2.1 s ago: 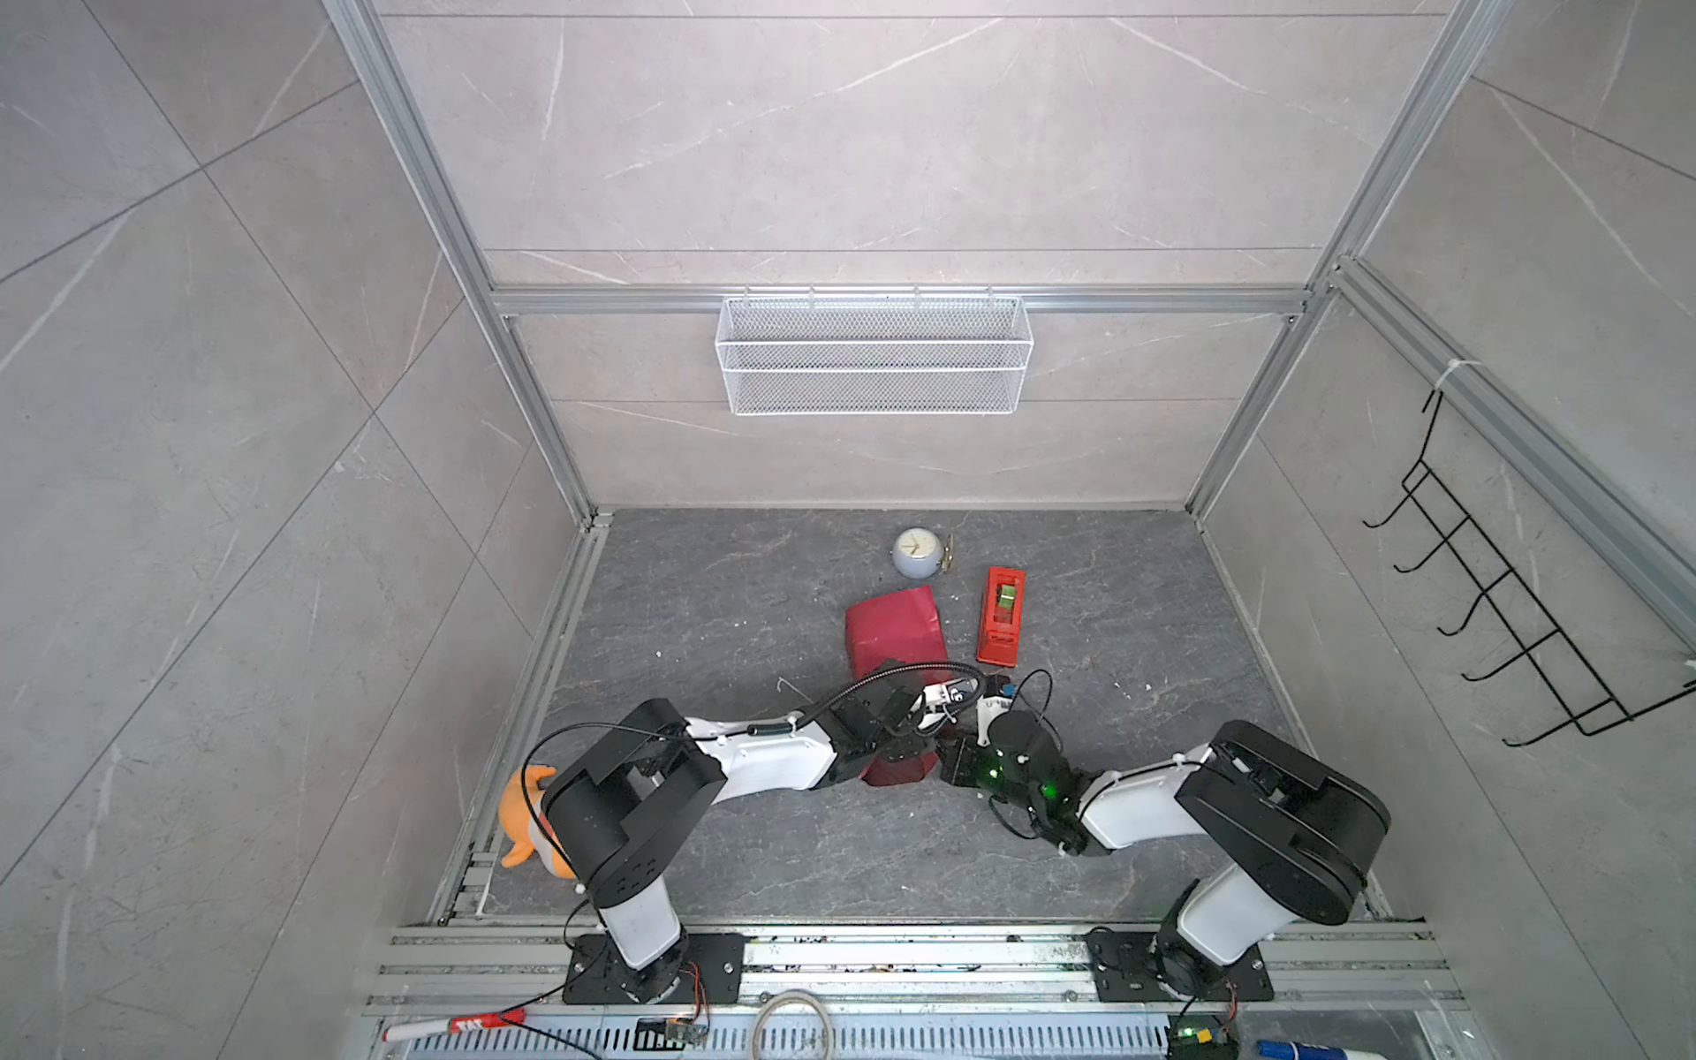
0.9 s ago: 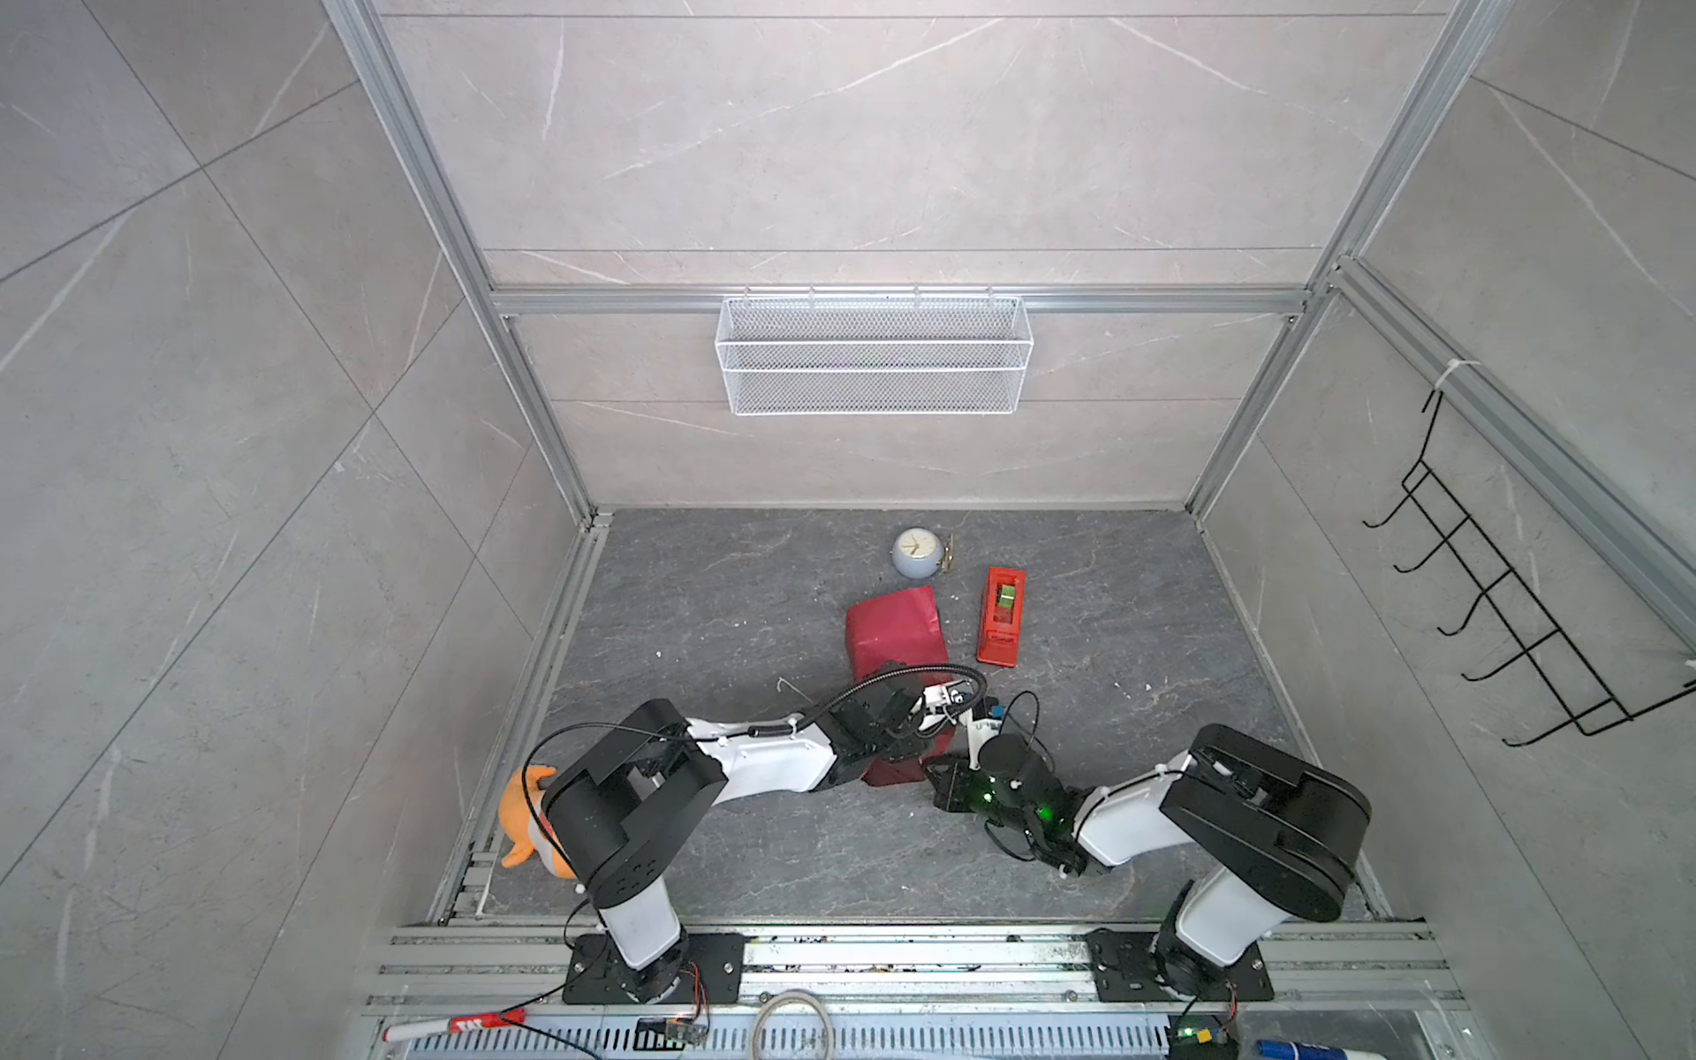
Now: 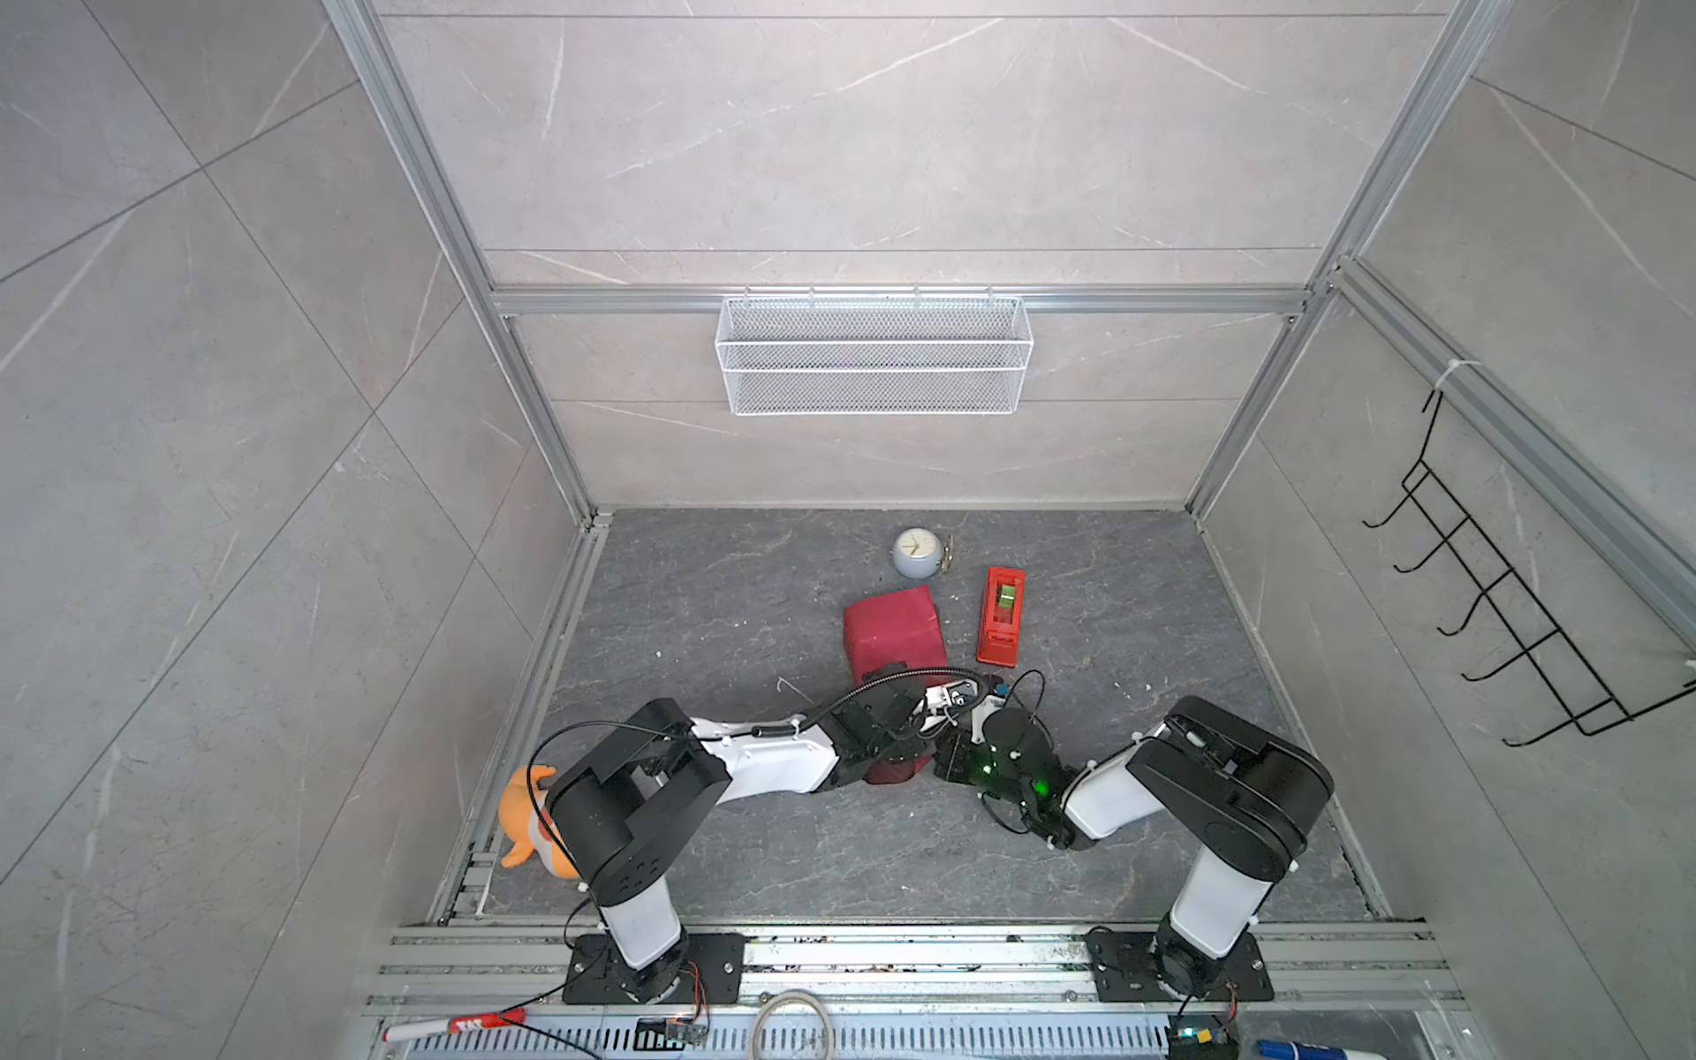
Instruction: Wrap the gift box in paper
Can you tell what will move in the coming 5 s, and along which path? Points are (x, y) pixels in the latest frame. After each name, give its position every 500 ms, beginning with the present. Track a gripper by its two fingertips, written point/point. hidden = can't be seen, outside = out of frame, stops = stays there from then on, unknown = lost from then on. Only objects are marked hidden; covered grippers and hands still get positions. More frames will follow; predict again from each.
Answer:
robot's left gripper: (904, 674)/(923, 724) (905, 673)/(923, 721) (905, 673)/(923, 721) (905, 673)/(923, 721) (904, 672)/(922, 720) (904, 672)/(924, 723) (891, 660)/(930, 713) (836, 678)/(875, 678) (875, 694)/(907, 692) (817, 699)/(846, 696) (835, 733)/(850, 731)
robot's right gripper: (925, 738)/(927, 739) (933, 737)/(934, 737) (930, 749)/(931, 749) (919, 768)/(920, 769) (945, 750)/(947, 750) (1011, 706)/(1026, 712) (977, 682)/(1011, 689) (926, 675)/(960, 685) (940, 699)/(966, 708) (941, 689)/(975, 688) (903, 697)/(923, 692)

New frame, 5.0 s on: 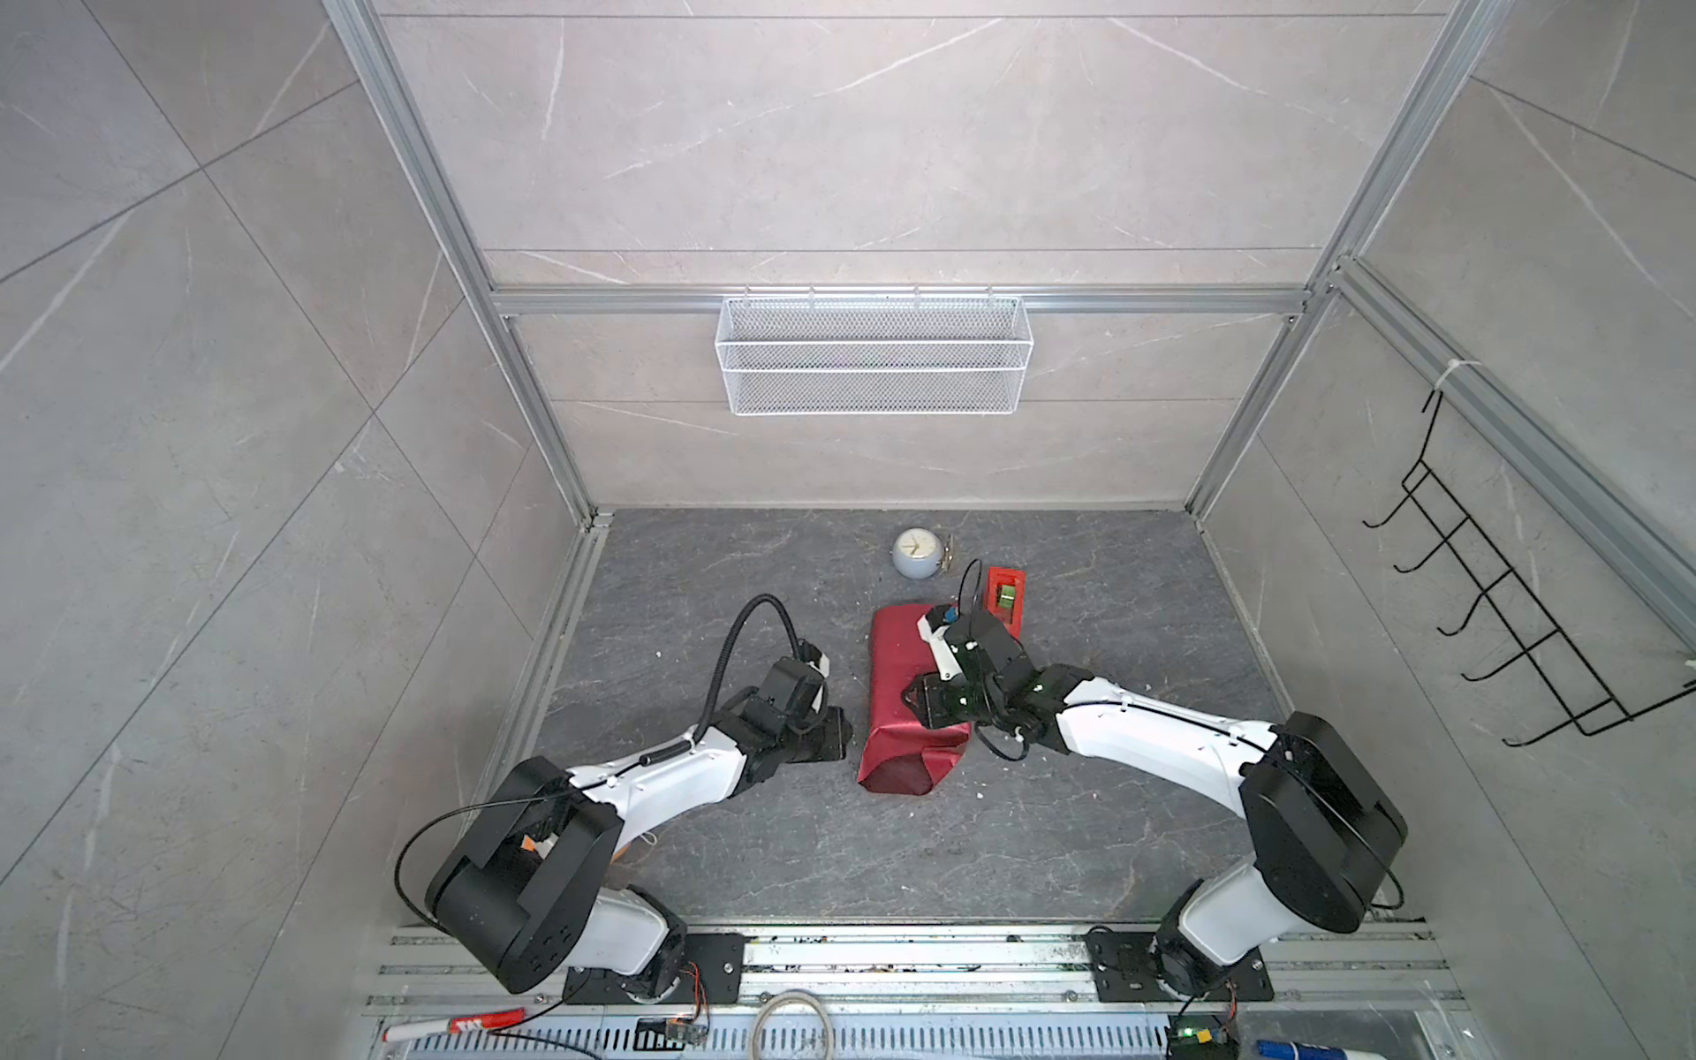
robot's left gripper: (835, 733)/(850, 731) (858, 758)/(869, 757) (859, 753)/(868, 752) (874, 751)/(881, 750) (883, 749)/(893, 748) stops

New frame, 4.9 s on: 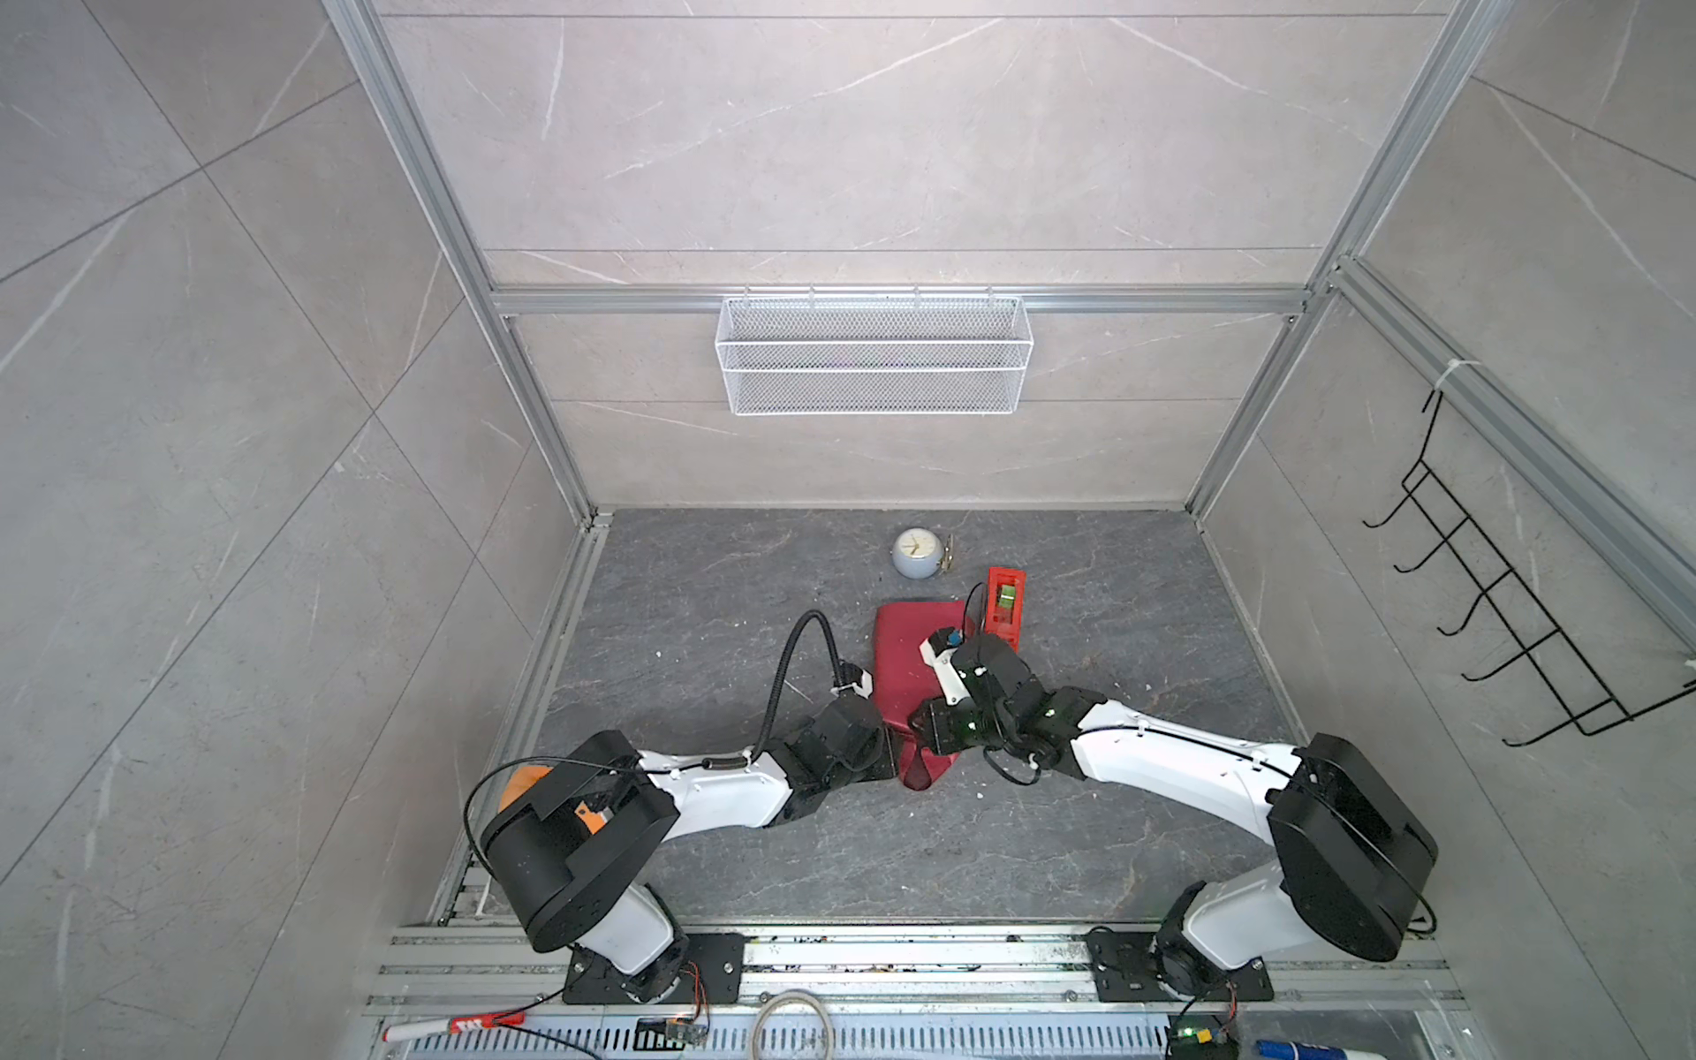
robot's left gripper: (883, 743)/(900, 741) (888, 746)/(904, 743) (890, 745)/(907, 743) (895, 748)/(909, 747) (905, 762)/(910, 762) (914, 777)/(914, 777) (913, 782)/(924, 785) (834, 705)/(864, 700) (876, 719)/(907, 712) (855, 727)/(891, 729) (867, 757)/(895, 783)
robot's right gripper: (909, 722)/(924, 719) (910, 721)/(926, 717) (918, 716)/(934, 711) (915, 706)/(931, 703) (916, 703)/(931, 701) (916, 703)/(931, 701) (916, 700)/(931, 697) (961, 679)/(992, 681) (937, 693)/(968, 701) (967, 679)/(1001, 684) (950, 791)/(976, 792)

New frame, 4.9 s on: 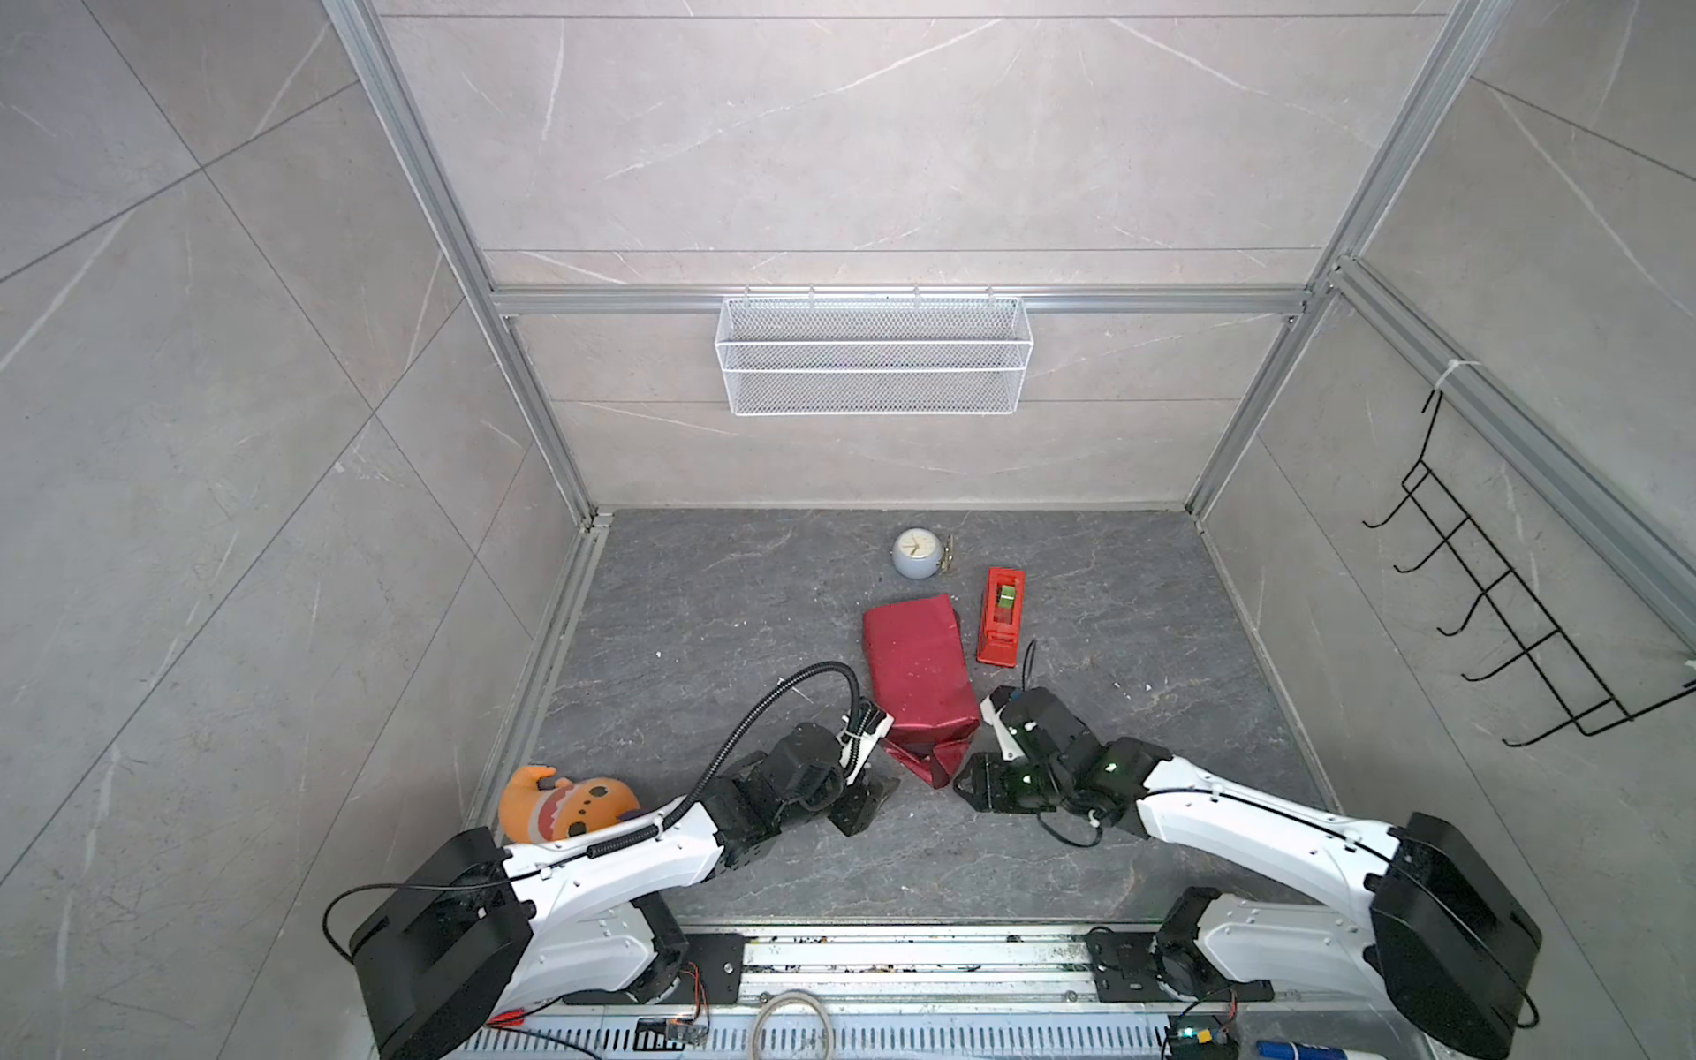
robot's left gripper: (867, 757)/(895, 782) (868, 752)/(894, 780) (870, 757)/(894, 787) (941, 782)/(956, 802) (946, 782)/(960, 794) (948, 772)/(959, 781) (945, 774)/(950, 777) (941, 774)/(942, 774) (945, 770)/(946, 770) (948, 768)/(948, 768) (934, 766)/(948, 777)
robot's right gripper: (955, 786)/(982, 787) (937, 784)/(956, 786) (935, 779)/(955, 780) (986, 735)/(1010, 739) (1020, 728)/(1043, 734) (1017, 729)/(1040, 735) (1016, 730)/(1038, 736) (1008, 760)/(1030, 765) (966, 786)/(983, 789) (946, 770)/(961, 773) (943, 759)/(956, 762)

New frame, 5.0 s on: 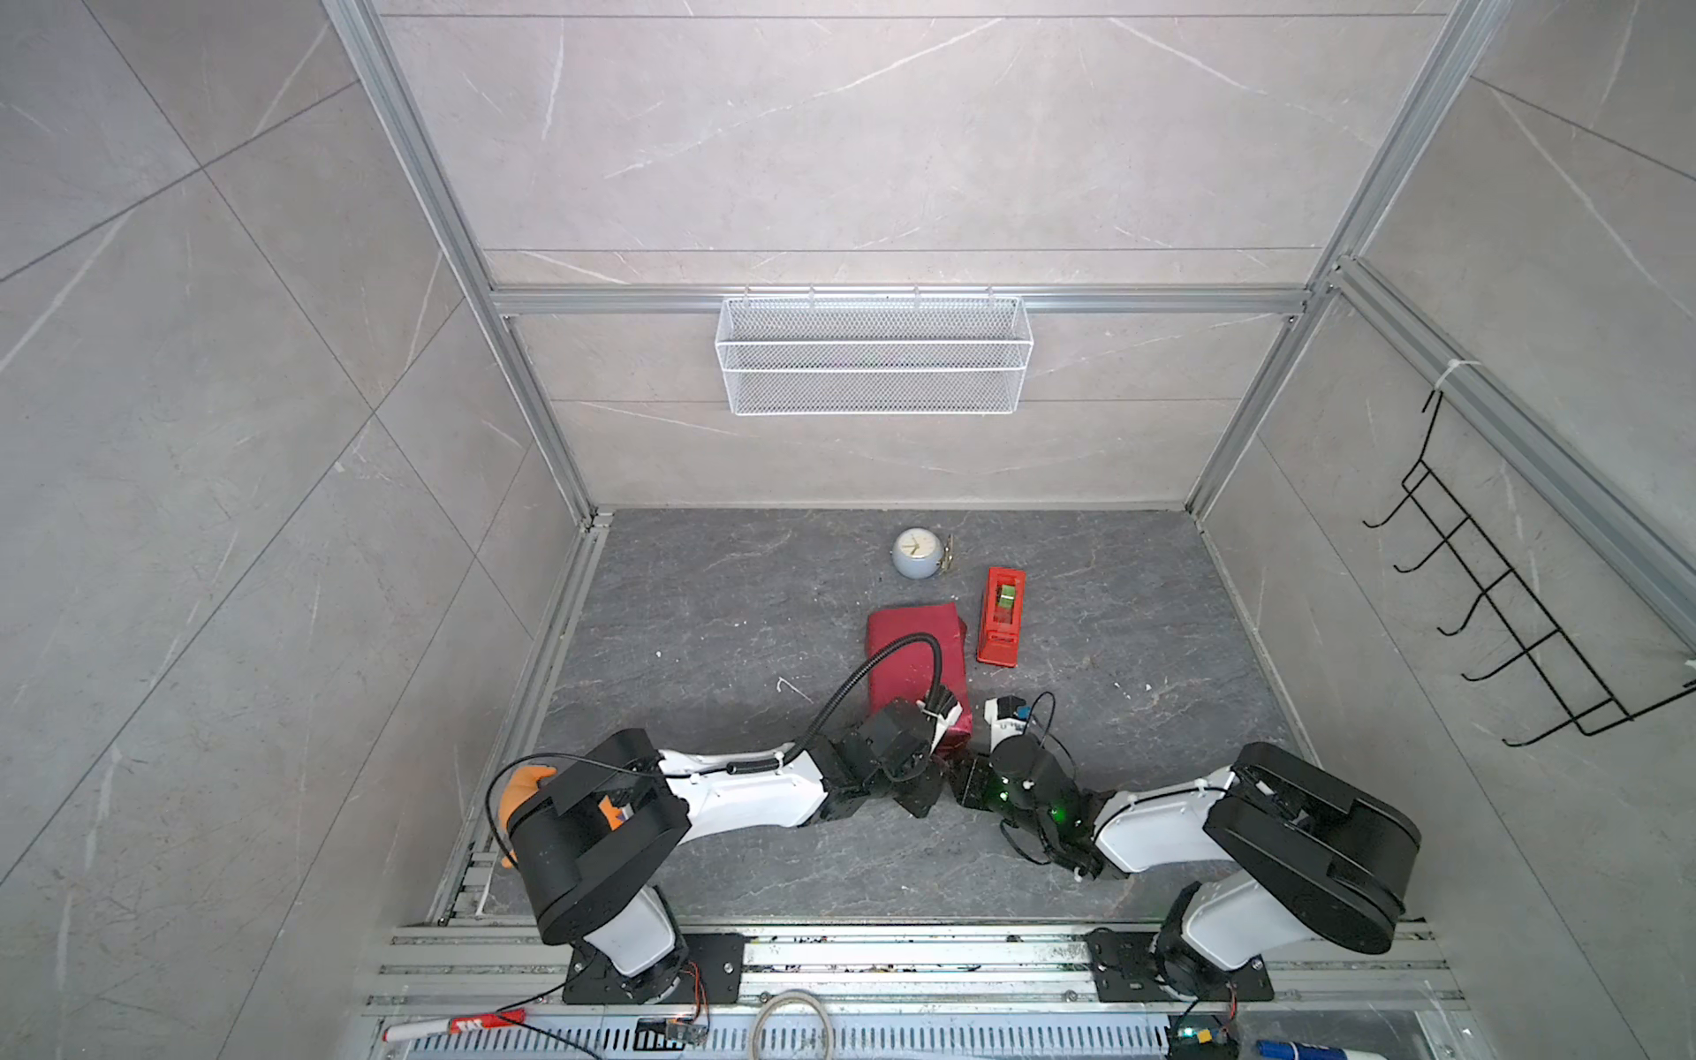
robot's left gripper: (935, 766)/(948, 776) (899, 780)/(913, 801) (896, 764)/(906, 787) (903, 763)/(909, 782) (913, 757)/(919, 775) (918, 761)/(921, 771) (920, 765)/(920, 765) (918, 762)/(918, 762) (913, 762)/(914, 762) (903, 755)/(903, 755) (903, 751)/(903, 752)
robot's right gripper: (943, 759)/(956, 762) (944, 760)/(957, 762) (944, 759)/(956, 762) (944, 760)/(956, 762) (945, 759)/(957, 762) (946, 760)/(958, 762) (954, 763)/(967, 766) (979, 758)/(998, 761) (924, 702)/(939, 703) (925, 719)/(937, 720) (926, 721)/(947, 719)

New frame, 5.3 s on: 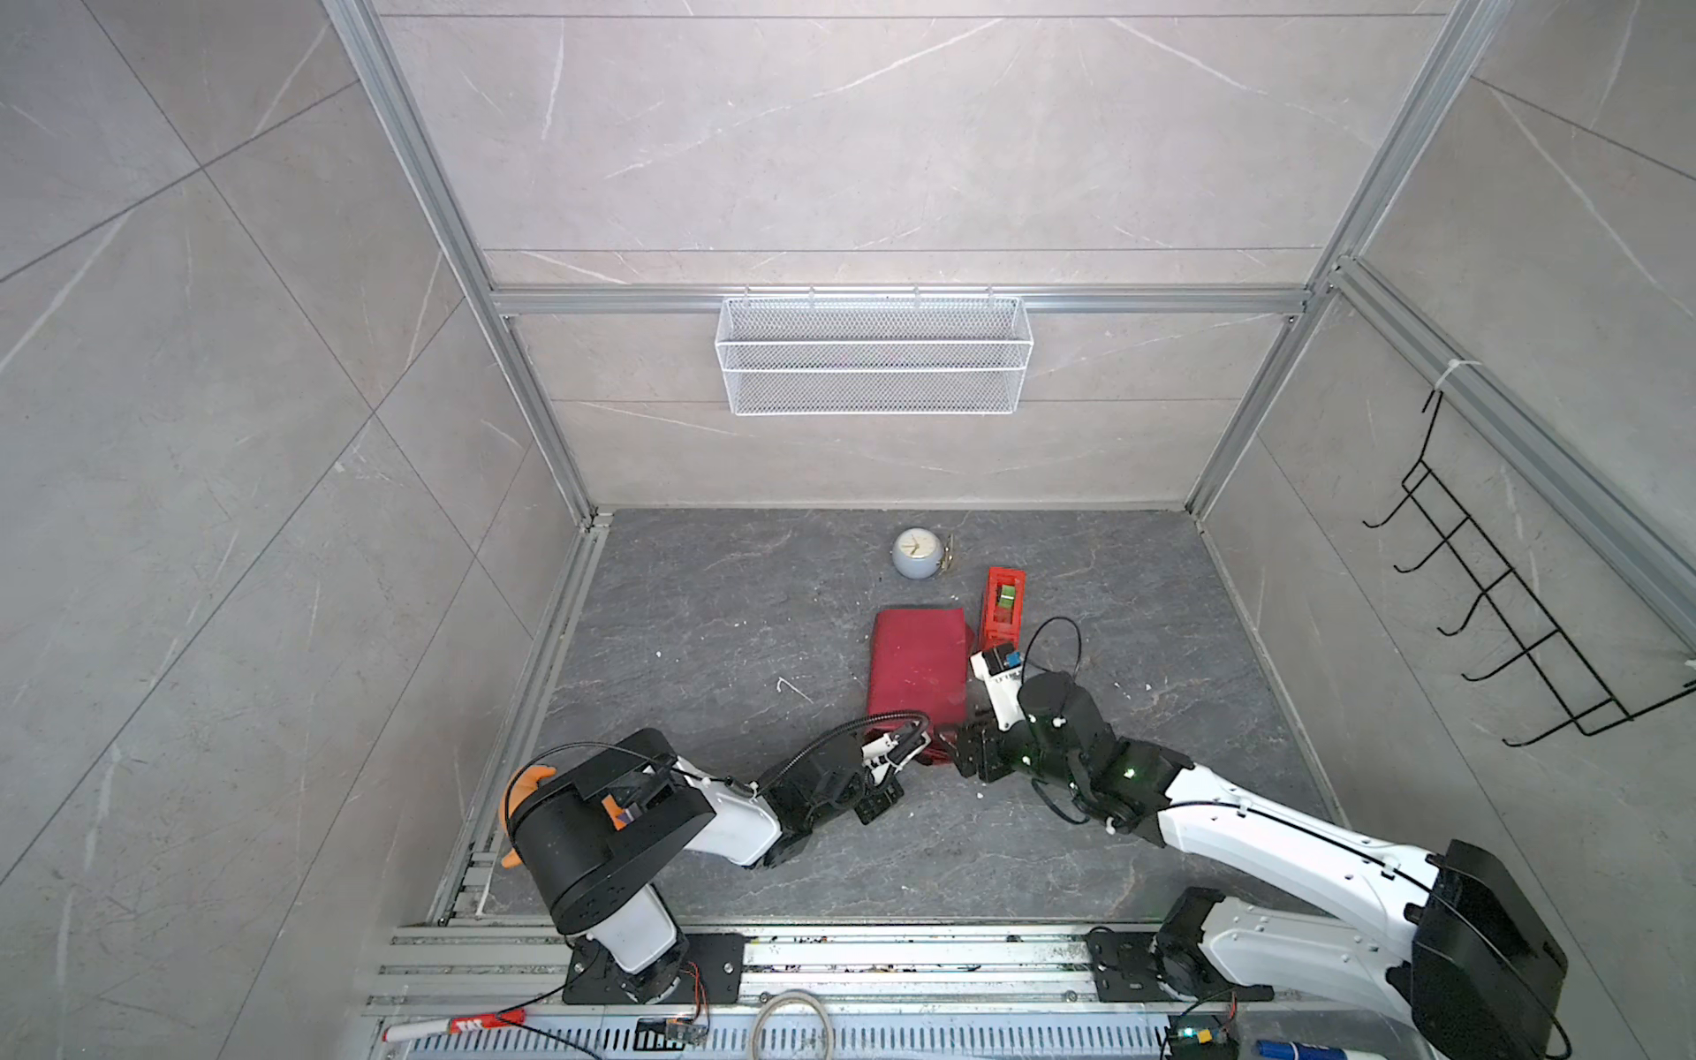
robot's left gripper: (905, 755)/(906, 756) (904, 757)/(904, 758) (907, 760)/(907, 760) (906, 751)/(915, 768) (896, 720)/(914, 766) (913, 693)/(924, 753) stops
robot's right gripper: (936, 733)/(976, 717) (936, 792)/(982, 767) (932, 764)/(972, 747) (933, 757)/(971, 745) (934, 755)/(971, 745) (936, 754)/(971, 745) (937, 753)/(972, 745) (940, 749)/(974, 743) (953, 749)/(990, 743) (943, 744)/(977, 738) (940, 741)/(972, 738)

